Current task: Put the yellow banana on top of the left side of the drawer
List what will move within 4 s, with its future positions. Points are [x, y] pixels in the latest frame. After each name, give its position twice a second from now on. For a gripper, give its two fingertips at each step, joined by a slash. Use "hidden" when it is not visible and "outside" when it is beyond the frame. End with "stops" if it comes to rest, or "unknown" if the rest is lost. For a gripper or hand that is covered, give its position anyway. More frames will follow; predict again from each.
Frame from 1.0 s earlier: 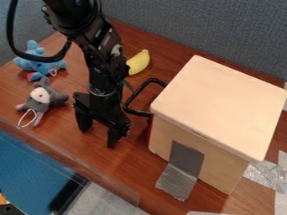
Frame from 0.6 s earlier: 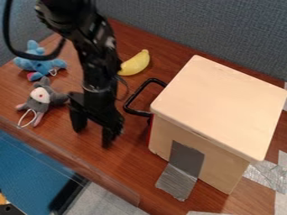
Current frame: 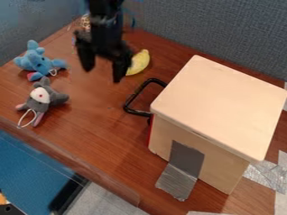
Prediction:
yellow banana: [134, 64] [134, 64] [130, 63] [144, 63] [158, 63] [172, 62] [181, 70] [189, 80] [193, 86]
black robot gripper: [87, 71]/[117, 82] [117, 49]/[143, 61] [119, 62]/[141, 73] [134, 63]/[157, 74] [149, 63]/[173, 74] [164, 64]/[189, 75] [169, 69]/[198, 81] [172, 75]/[206, 89] [174, 78]/[211, 93]

